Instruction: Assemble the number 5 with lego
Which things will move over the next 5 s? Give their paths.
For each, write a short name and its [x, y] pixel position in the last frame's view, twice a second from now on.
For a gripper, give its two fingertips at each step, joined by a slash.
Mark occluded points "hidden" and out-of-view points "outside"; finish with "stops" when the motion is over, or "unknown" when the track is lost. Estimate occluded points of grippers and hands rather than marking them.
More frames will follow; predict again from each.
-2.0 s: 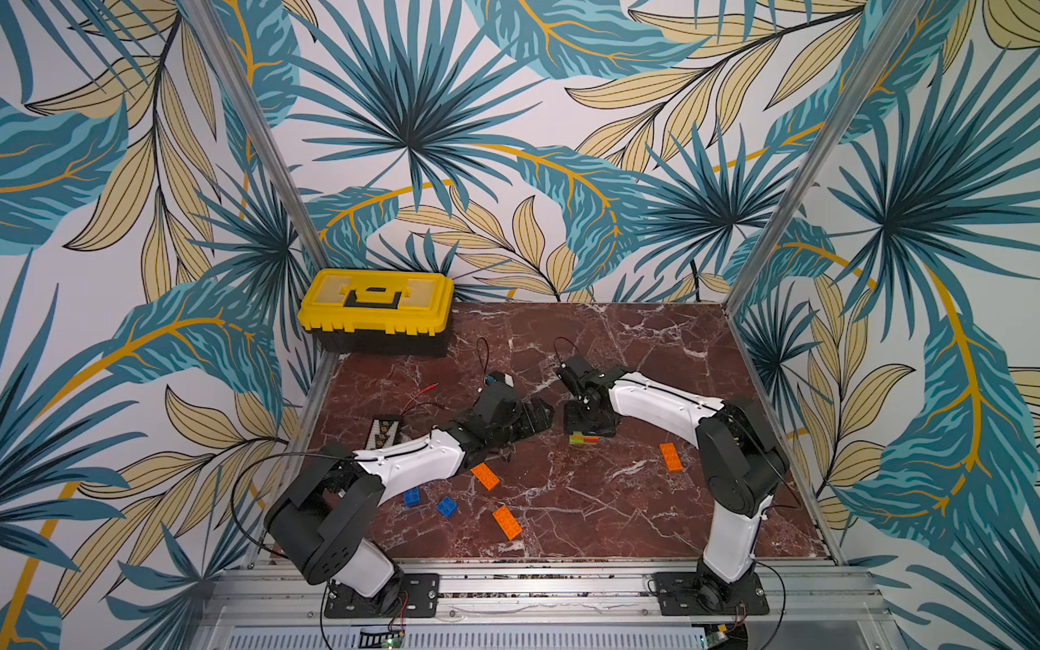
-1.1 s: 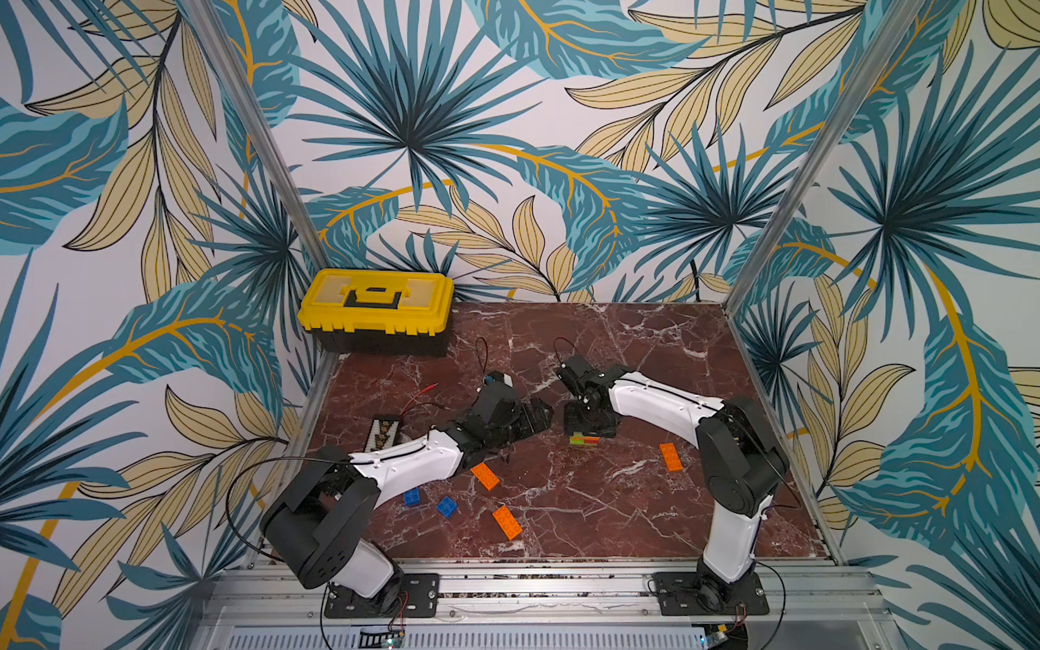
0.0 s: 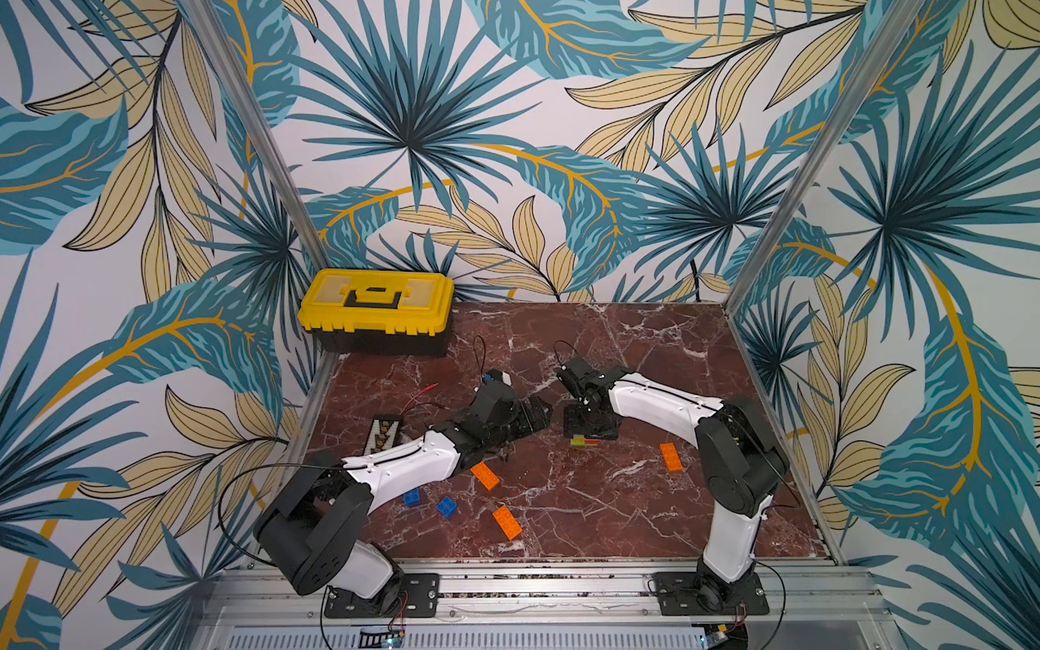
right gripper: [565, 434]/[565, 411] [564, 432]/[564, 408] [564, 429]/[565, 405] [565, 424]/[569, 398] [587, 440]/[592, 415] [586, 459]/[591, 435] [575, 455]/[583, 434] [578, 454]/[585, 432] [586, 451]/[584, 428] [587, 451]/[576, 430] [588, 449]/[574, 428]

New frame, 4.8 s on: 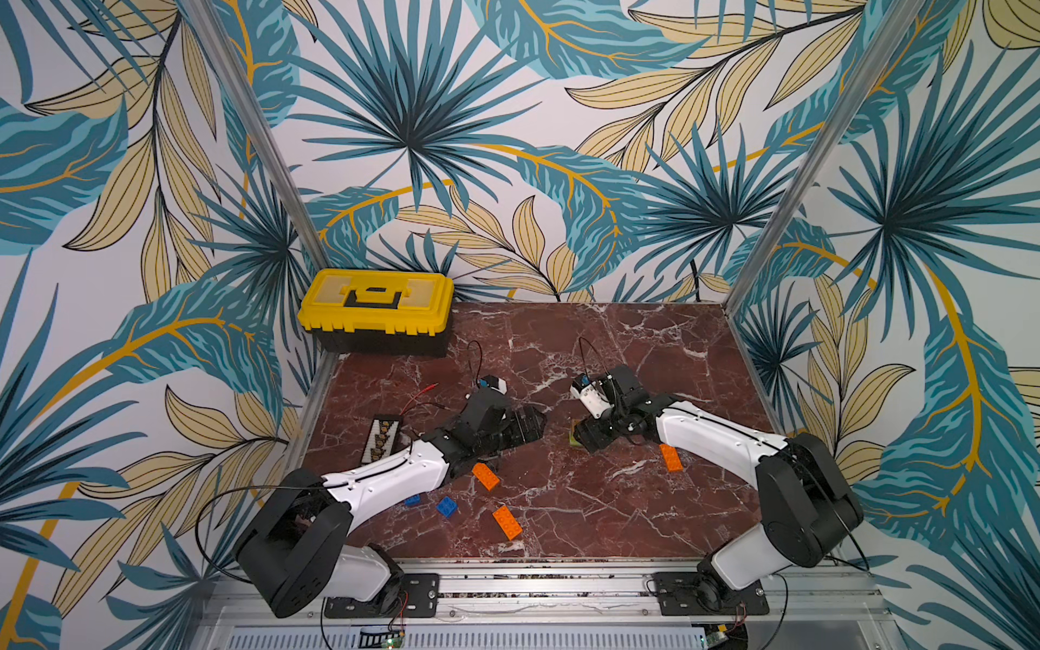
green, red and orange lego assembly: [583, 432] [581, 432] [577, 433] [573, 434] [566, 434] [555, 433] [542, 430] [526, 423] [519, 420] stops
left gripper: [544, 413]/[543, 432] [544, 413]/[543, 432] [544, 413]/[543, 433] [543, 414]/[543, 434] [542, 415]/[541, 434] [538, 416]/[536, 437] [530, 419]/[529, 439] [520, 421]/[521, 440] [515, 422]/[517, 443] [510, 426]/[513, 447] [503, 445]/[506, 466]
right gripper: [588, 450]/[575, 429] [586, 447]/[572, 427] [583, 443]/[567, 425] [579, 439]/[562, 423] [573, 435]/[555, 421] [562, 430]/[546, 418] [547, 424]/[533, 413] [527, 412]/[516, 405] [518, 402]/[506, 397] [532, 387]/[523, 378] [564, 426]/[558, 410]

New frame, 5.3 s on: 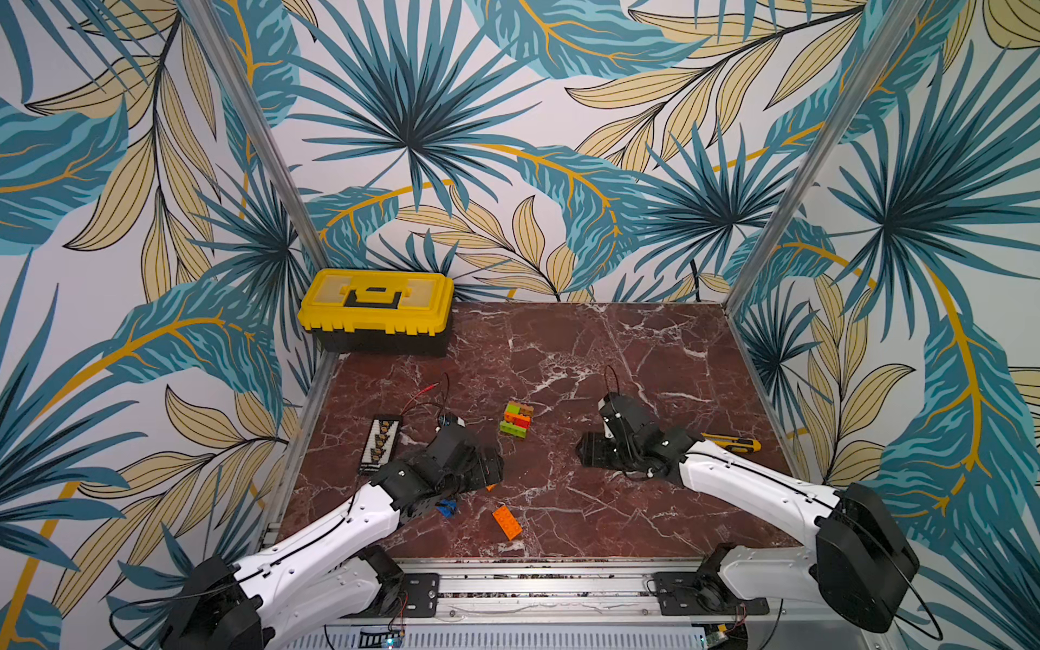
orange lego brick: [507, 522] [507, 522] hidden hidden [540, 486] [546, 480] [552, 474] [558, 473] stops
left gripper: [499, 460]/[501, 479] [460, 463]/[457, 484] [449, 461]/[444, 482] [453, 458]/[448, 480] [463, 455]/[460, 476] [471, 452]/[470, 473] [478, 450]/[480, 471] [479, 449]/[483, 470] [470, 459]/[470, 480] [461, 477]/[452, 497] [461, 488]/[448, 505]
right gripper: [582, 463]/[579, 442] [528, 520]/[518, 497] [513, 544]/[496, 521] [524, 536]/[506, 515] [554, 510]/[536, 491] [560, 498]/[540, 484] [565, 486]/[544, 477] [570, 480]/[550, 471] [560, 469]/[542, 454] [537, 457]/[522, 436] [536, 460]/[524, 438]

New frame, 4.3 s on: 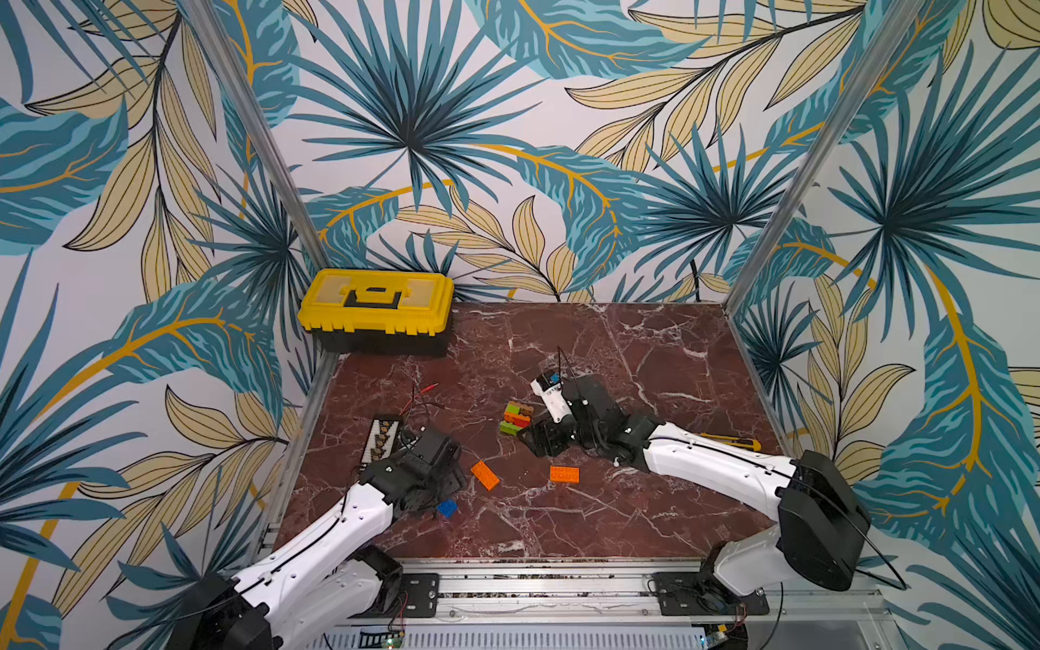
small blue lego brick: [447, 507] [448, 508] [449, 509] [450, 510] [466, 489] hidden [570, 473] stops
left gripper: [461, 473]/[453, 494] [461, 484]/[450, 502] [460, 495]/[446, 510] [460, 505]/[442, 518] [477, 485]/[458, 496] [538, 464]/[519, 470] [571, 466]/[550, 469] [580, 470]/[559, 471] stops
right gripper: [538, 457]/[522, 435] [537, 459]/[523, 437] [536, 461]/[525, 439] [535, 463]/[526, 440] [553, 453]/[545, 431] [594, 454]/[588, 434] [606, 461]/[602, 442] stops

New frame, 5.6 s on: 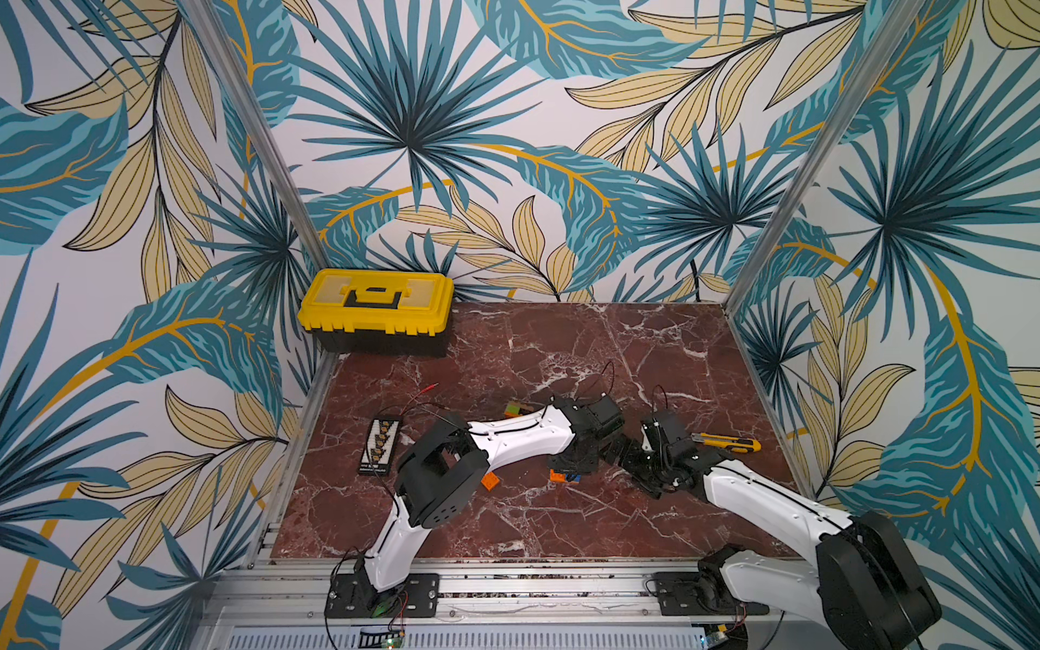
left gripper: [583, 471]/[562, 471] [583, 474]/[562, 474] [583, 475]/[562, 474] [581, 474]/[560, 473] [570, 466]/[551, 466] [569, 464]/[549, 464] [551, 456]/[531, 457] [517, 448]/[499, 455] [442, 469]/[424, 479] [424, 476]/[404, 487] [422, 476]/[403, 486]
right gripper: [613, 463]/[609, 444] [613, 463]/[611, 444] [615, 464]/[613, 444] [616, 465]/[614, 444] [616, 465]/[614, 444] [615, 464]/[614, 443] [600, 458]/[597, 437] [572, 450]/[569, 429] [525, 462]/[518, 439] [485, 485]/[470, 464] [479, 487]/[463, 466]

